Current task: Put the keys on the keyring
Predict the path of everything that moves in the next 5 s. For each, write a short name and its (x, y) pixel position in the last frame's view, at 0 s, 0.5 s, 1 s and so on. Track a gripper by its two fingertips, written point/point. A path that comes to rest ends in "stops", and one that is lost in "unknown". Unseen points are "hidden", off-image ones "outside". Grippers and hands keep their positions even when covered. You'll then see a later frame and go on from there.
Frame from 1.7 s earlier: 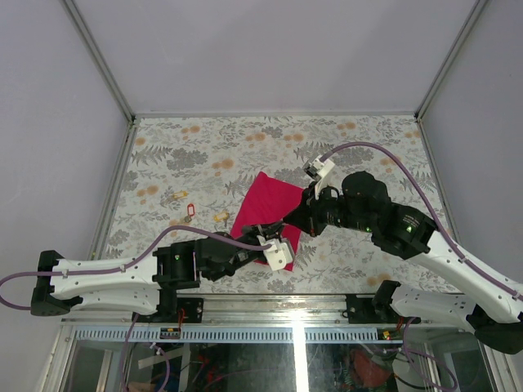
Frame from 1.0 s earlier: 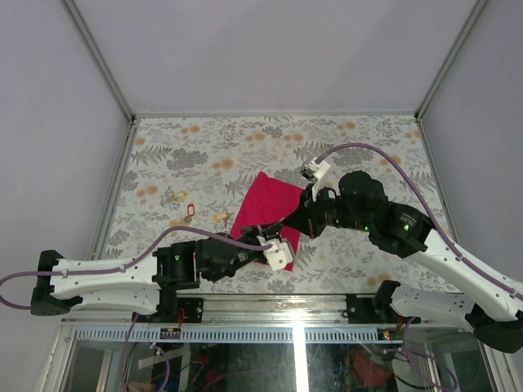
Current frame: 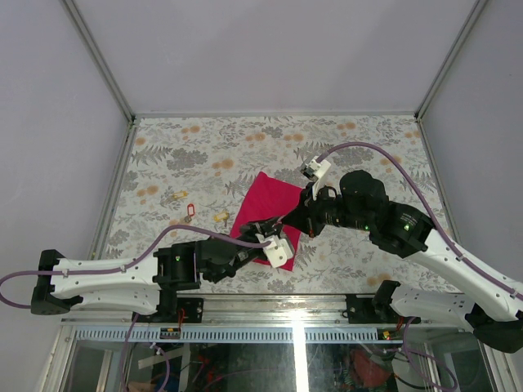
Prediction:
robot's right gripper: (283, 219)/(283, 219) (283, 218)/(283, 218) (283, 218)/(283, 218) (284, 217)/(284, 217) (291, 217)/(296, 211) (283, 221)/(289, 212) (281, 221)/(285, 216) (282, 218)/(282, 218) (287, 218)/(287, 218) stops

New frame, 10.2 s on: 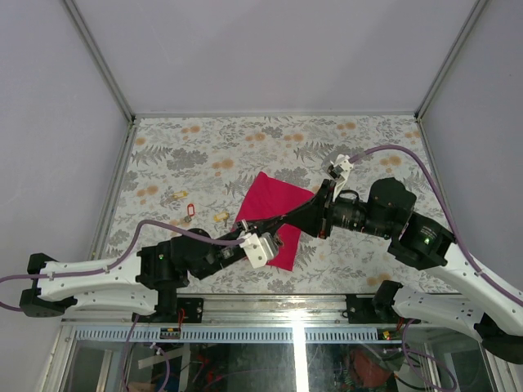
robot's right gripper: (283, 217)/(285, 215) (291, 213)/(295, 206) (282, 221)/(286, 214) (280, 224)/(281, 222) stops

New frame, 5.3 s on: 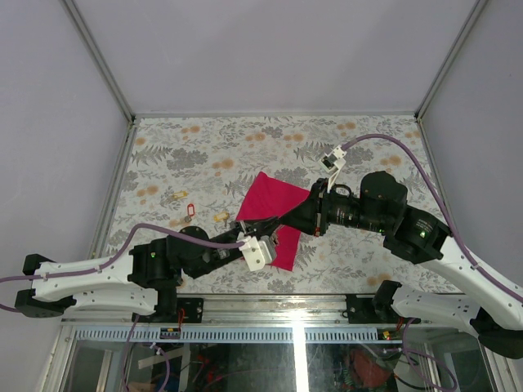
large wire keyring with keys: (269, 234) (267, 233) (261, 233) (245, 228) (235, 224) stops
robot's left gripper: (279, 218)/(280, 221) (278, 221)/(279, 223) (275, 224)/(275, 226) (254, 216)/(255, 218) (244, 208)/(245, 210) (243, 208)/(244, 210) (243, 208)/(244, 210) stops
robot's right gripper: (280, 218)/(281, 217) (290, 211)/(295, 206) (291, 208)/(298, 203) (285, 197)/(293, 195) (247, 202)/(254, 201) (223, 207)/(229, 205) (223, 210)/(229, 207) (224, 212)/(230, 209) (224, 212)/(229, 209) stops

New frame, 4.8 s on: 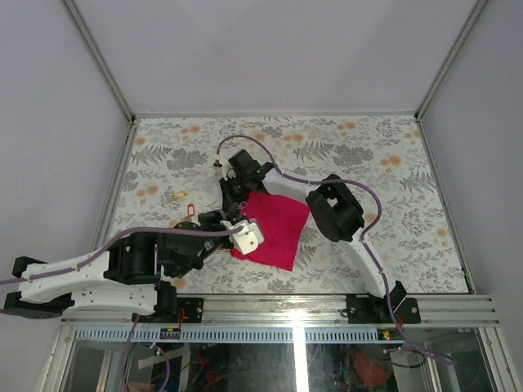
large wire keyring with keys: (232, 222) (233, 223) (243, 227) (256, 234) (264, 240) (265, 242) (266, 243) (265, 243) (264, 245) stops
key with yellow tag: hidden (244, 200) (272, 201) (292, 216) (287, 233) (283, 236) (283, 237) (285, 240) (283, 243) stops
robot's left gripper: (239, 206)/(240, 208) (239, 206)/(240, 208) (250, 212)/(251, 214) (267, 222)/(268, 224) (276, 230)/(276, 233) (278, 234)/(278, 236) (278, 235)/(278, 237) (278, 236)/(278, 238) stops
robot's right gripper: (225, 211)/(225, 211) (235, 204)/(235, 204) (267, 187)/(267, 187) (296, 203)/(296, 203) (285, 222)/(285, 222) (281, 224)/(281, 224) (280, 228)/(280, 228) (281, 231)/(281, 231) (281, 233)/(281, 233) (282, 235)/(282, 235) (282, 238)/(282, 238)

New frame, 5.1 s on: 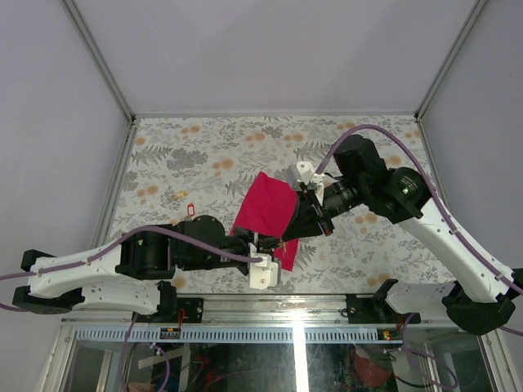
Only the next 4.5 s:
large wire keyring with keys: (267, 248) (268, 249) (268, 251) (269, 253) (268, 253) (265, 251) (262, 248) (261, 244) (260, 239) (260, 235)
key with yellow tag: (284, 246) (285, 247) (285, 250) (285, 252) (286, 252) (286, 252) (287, 249) (288, 245) (288, 238) (288, 230)
robot's left gripper: (279, 239)/(279, 242) (281, 241)/(281, 243) (281, 243)/(281, 245) (282, 244)/(281, 246) (280, 244)/(280, 246) (280, 243)/(280, 245) (278, 236)/(278, 238) (277, 232)/(276, 235) (276, 223)/(276, 225) (276, 217)/(276, 219)
robot's right gripper: (283, 238)/(283, 238) (284, 241)/(284, 241) (285, 244)/(285, 244) (286, 245)/(286, 245) (284, 247)/(284, 247) (285, 247)/(285, 247) (287, 251)/(287, 251) (285, 246)/(285, 246) (286, 241)/(285, 235) (289, 237)/(287, 225)

